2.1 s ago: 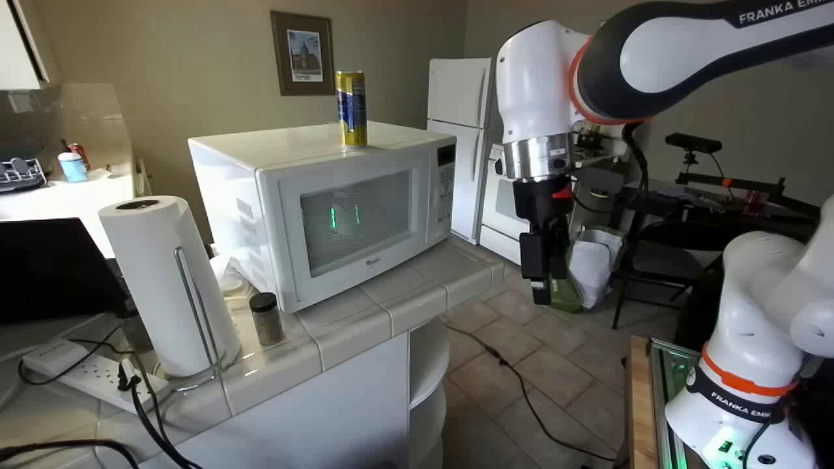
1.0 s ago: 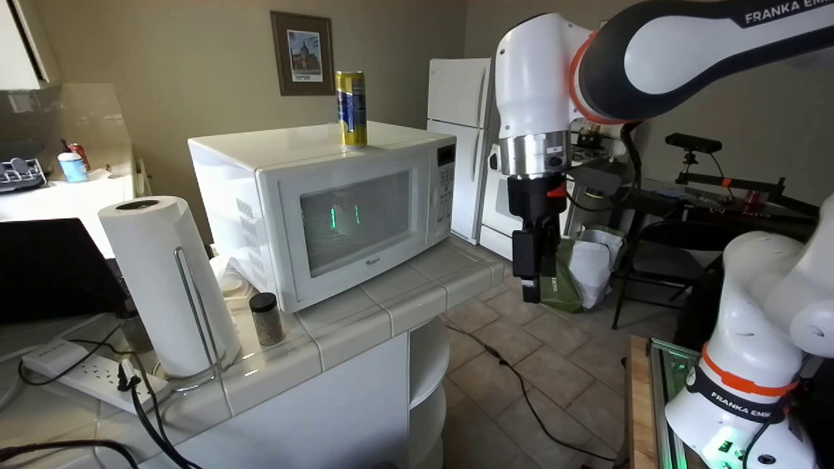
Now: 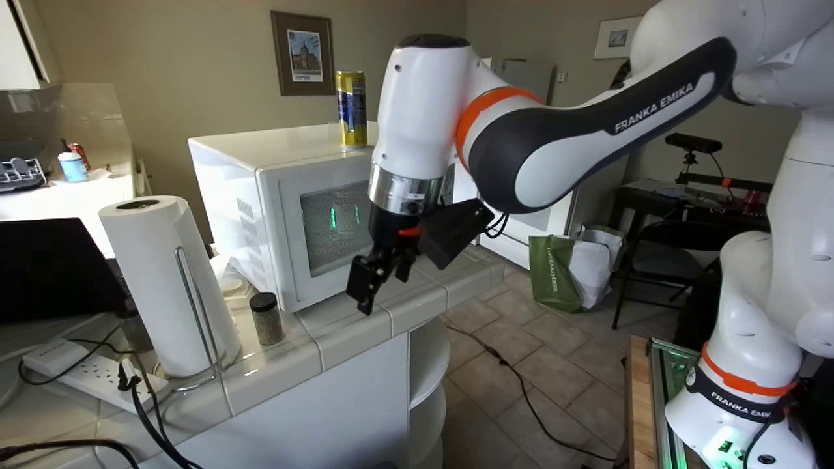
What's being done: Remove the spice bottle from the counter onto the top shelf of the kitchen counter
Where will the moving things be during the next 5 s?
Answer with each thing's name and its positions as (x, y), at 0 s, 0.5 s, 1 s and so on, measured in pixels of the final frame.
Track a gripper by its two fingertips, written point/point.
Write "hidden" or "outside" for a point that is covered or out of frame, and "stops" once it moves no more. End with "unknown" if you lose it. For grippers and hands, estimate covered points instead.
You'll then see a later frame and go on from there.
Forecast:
gripper: (399, 279)/(366, 309) (349, 294)/(305, 319) (320, 300)/(272, 321) (313, 303)/(264, 325) (308, 301)/(258, 320) (299, 299)/(251, 317) (286, 303)/(249, 317) (285, 305)/(249, 317) (282, 303)/(251, 314) (277, 305)/(252, 315) (279, 311)/(253, 322)

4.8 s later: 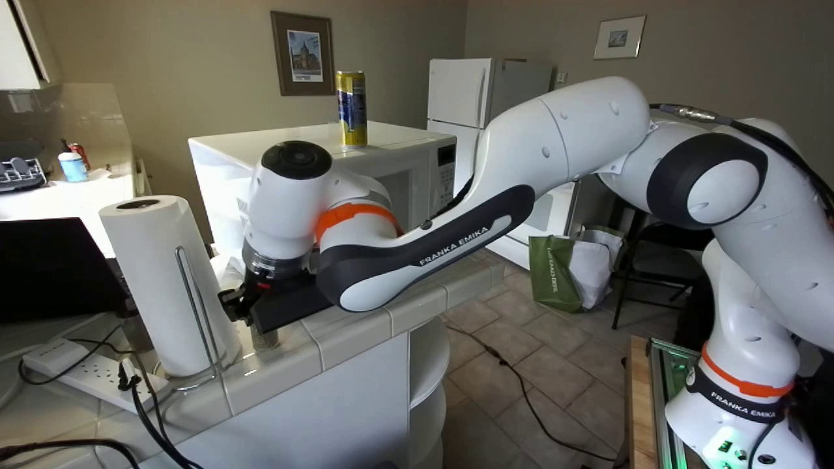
spice bottle with black cap: (263, 323) (295, 324) (343, 318) (394, 331) (464, 345) (478, 338) (475, 333) (473, 337) (474, 354) (466, 359) (454, 359)
gripper: (274, 310)/(248, 320) (306, 308)/(279, 319) (349, 299)/(327, 312) (401, 315)/(385, 327) (473, 333)/(462, 344) (481, 327)/(471, 337) (480, 326)/(470, 335) (475, 321)/(465, 331) (478, 347)/(470, 359) (470, 355)/(465, 368) (450, 352)/(448, 367)

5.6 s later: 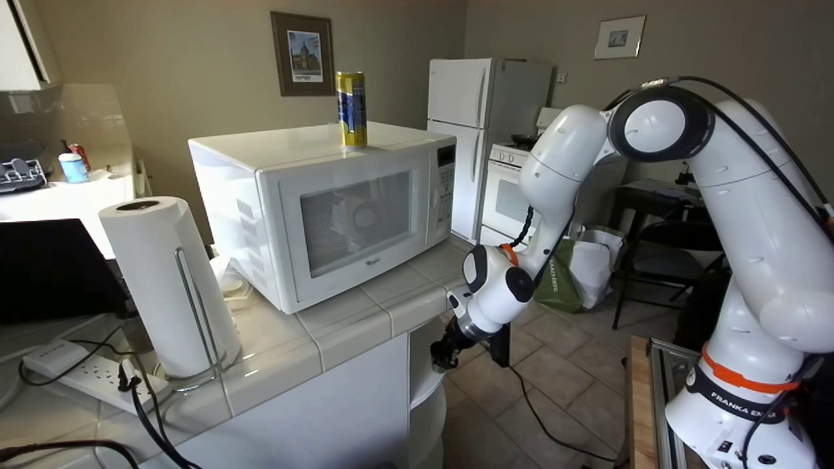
spice bottle with black cap: (439, 358) (436, 360) (432, 361) (427, 363) (427, 363) (425, 366) (420, 371) (418, 372) (417, 367) (418, 360) (418, 360)
gripper: (439, 347)/(436, 363) (438, 347)/(436, 363) (436, 349)/(436, 365) (423, 354)/(424, 372) (428, 353)/(429, 370) (420, 354)/(420, 371) (419, 350)/(418, 378) (418, 350)/(417, 378) (417, 342)/(412, 374) (424, 334)/(417, 365) (426, 333)/(419, 364)

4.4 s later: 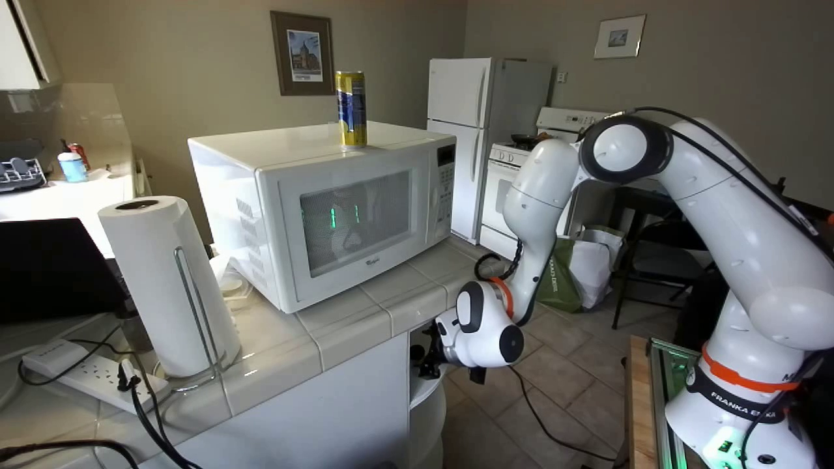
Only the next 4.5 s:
gripper: (422, 335)/(415, 366) (426, 333)/(419, 363) (425, 341)/(419, 372) (438, 353)/(436, 383) (458, 364)/(459, 392) (478, 369)/(484, 393) (510, 357)/(517, 380) (544, 320)/(542, 339) (564, 276)/(552, 290) (563, 253)/(548, 267)

